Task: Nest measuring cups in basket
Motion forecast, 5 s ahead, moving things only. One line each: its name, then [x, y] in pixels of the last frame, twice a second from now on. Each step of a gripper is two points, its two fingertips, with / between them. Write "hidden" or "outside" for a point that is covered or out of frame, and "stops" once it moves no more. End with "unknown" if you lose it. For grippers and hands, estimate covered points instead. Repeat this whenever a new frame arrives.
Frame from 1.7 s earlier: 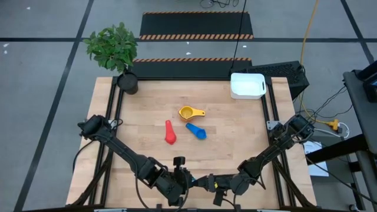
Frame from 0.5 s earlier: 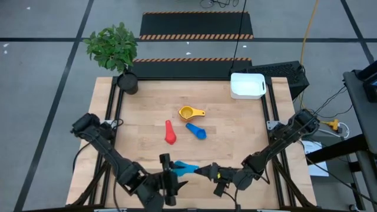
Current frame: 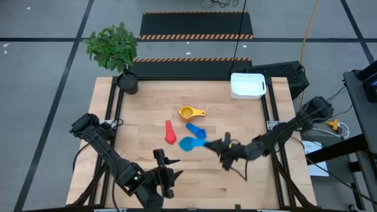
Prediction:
light blue measuring cup: [192, 143] [194, 123] [193, 114] [190, 112] stops
robot's left gripper: [180, 161]/[183, 171] [178, 147]/[181, 154] [179, 136]/[182, 142] [177, 133]/[180, 139] stops
robot's right gripper: [205, 144]/[205, 144] [210, 120]/[210, 120] [206, 110]/[206, 110] [199, 110]/[199, 110] [197, 109]/[197, 109] [198, 109]/[198, 109] [198, 110]/[198, 108] [198, 111]/[198, 106] [200, 111]/[200, 103] stops

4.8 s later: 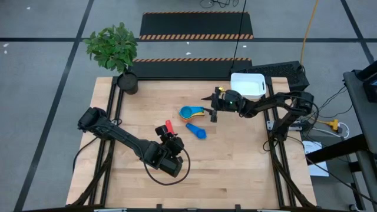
robot's left gripper: [177, 133]/[180, 139] [178, 133]/[181, 139] [178, 133]/[181, 139] [178, 133]/[181, 139] [178, 133]/[181, 139] [178, 133]/[181, 139] [178, 133]/[181, 139] [178, 133]/[181, 139] [178, 133]/[181, 139] [168, 130]/[172, 135] [155, 124]/[160, 128]
robot's right gripper: [199, 107]/[201, 99] [197, 115]/[197, 104] [198, 119]/[198, 106] [197, 118]/[198, 106] [197, 120]/[197, 108] [199, 119]/[198, 110] [199, 118]/[199, 111] [199, 118]/[199, 112] [199, 118]/[199, 111] [201, 115]/[201, 105] [211, 111]/[211, 100]

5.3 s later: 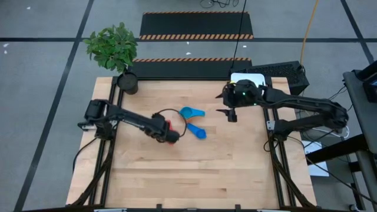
red measuring cup: [170, 133] [170, 133] [170, 133] [170, 133] [170, 133] [170, 133] [169, 133] [165, 135] [160, 136] [161, 136] hidden
robot's left gripper: [145, 125]/[150, 128] [165, 109]/[169, 114] [172, 116]/[174, 123] [168, 117]/[170, 126] [167, 117]/[169, 123] [165, 120]/[167, 126] [166, 121]/[167, 126] [173, 126]/[173, 126] [172, 127]/[172, 127] [174, 127]/[175, 129] [176, 129]/[178, 134]
robot's right gripper: [216, 110]/[216, 98] [222, 114]/[222, 103] [226, 113]/[226, 101] [226, 113]/[226, 101] [226, 113]/[226, 101] [226, 113]/[226, 101] [226, 113]/[226, 101] [226, 113]/[226, 101] [226, 112]/[226, 101] [224, 113]/[225, 101] [222, 111]/[223, 100]

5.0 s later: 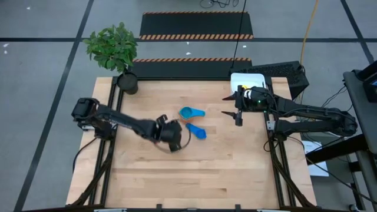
robot's left gripper: [176, 129]/[178, 134] [175, 136]/[178, 143] [173, 126]/[177, 134] [169, 126]/[174, 133] [170, 130]/[171, 133] [170, 131]/[170, 132] [174, 133]/[174, 133] [187, 127]/[187, 127] [192, 130]/[192, 130] stops
robot's right gripper: [222, 111]/[223, 100] [221, 111]/[223, 99] [221, 111]/[223, 99] [221, 111]/[223, 99] [221, 111]/[223, 99] [221, 111]/[223, 99] [221, 111]/[222, 99] [218, 120]/[218, 108] [207, 134]/[205, 121] [195, 139]/[193, 127] [193, 137]/[191, 129]

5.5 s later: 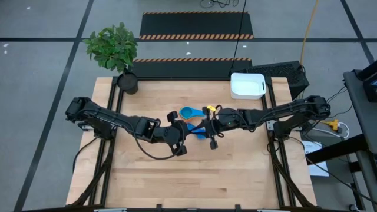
red measuring cup: hidden hidden [184, 117] [183, 117] [186, 112] [191, 102] [190, 104] [188, 109] stops
robot's left gripper: [192, 131]/[192, 131] [191, 127]/[192, 131] [187, 118]/[192, 127] [179, 115]/[184, 122] [173, 111]/[178, 117] stops
robot's right gripper: [192, 134]/[192, 131] [192, 132]/[192, 132] [193, 126]/[193, 126] [194, 123]/[194, 123] [196, 113]/[196, 113] [203, 103]/[203, 103] [201, 107]/[201, 107] [196, 111]/[196, 111] stops

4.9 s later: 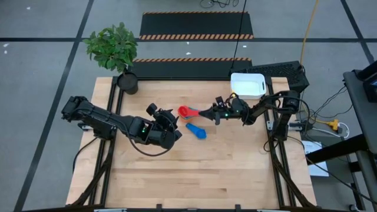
robot's right gripper: [198, 113]/[198, 113] [198, 113]/[198, 113] [199, 112]/[199, 112] [199, 113]/[199, 111] [201, 111]/[202, 108] [200, 118]/[202, 111] [202, 120]/[205, 109] [201, 119]/[203, 107] [199, 120]/[200, 109] [197, 122]/[198, 112] [197, 121]/[197, 114]

